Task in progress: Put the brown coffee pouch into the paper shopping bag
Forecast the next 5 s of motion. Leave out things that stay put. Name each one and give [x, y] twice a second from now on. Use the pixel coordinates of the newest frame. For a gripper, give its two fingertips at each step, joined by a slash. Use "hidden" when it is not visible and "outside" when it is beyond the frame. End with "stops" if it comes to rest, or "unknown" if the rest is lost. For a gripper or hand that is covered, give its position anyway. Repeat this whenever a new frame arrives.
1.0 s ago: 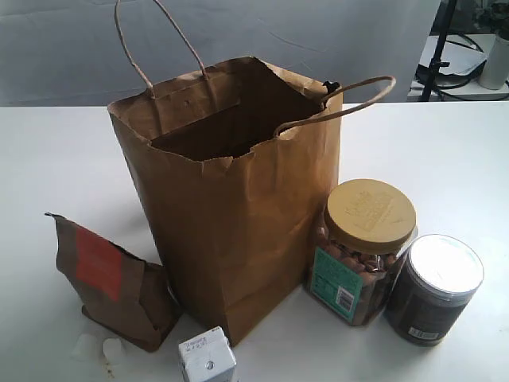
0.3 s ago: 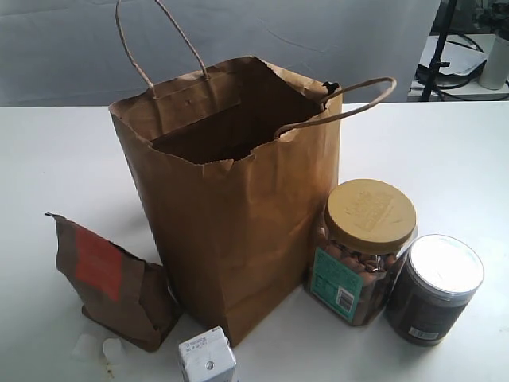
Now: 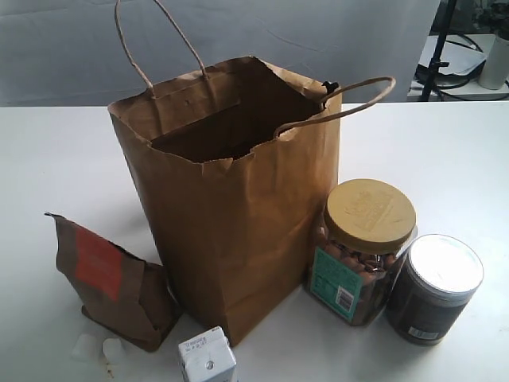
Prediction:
brown coffee pouch with red label: [116, 285] [116, 285] [116, 285] [116, 285] [120, 290] [118, 276] [99, 223] [129, 82] [188, 8] [233, 95] hidden
brown paper shopping bag: [232, 189] [232, 189] [232, 189] [233, 190] [236, 193] [239, 192] [237, 183] [248, 176] [251, 175] [251, 175] [247, 181]
robot's right gripper: outside [302, 84]/[302, 84] outside [23, 240]/[82, 205] [68, 267]/[114, 231] [87, 267]/[105, 253] [63, 191]/[81, 182] [79, 30]/[101, 21] outside [215, 38]/[231, 31] [220, 84]/[269, 64]

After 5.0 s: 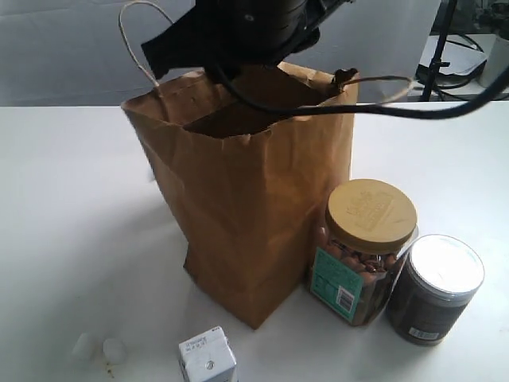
robot's right gripper: [220, 84]/[269, 64] outside outside outside outside outside outside outside outside stops

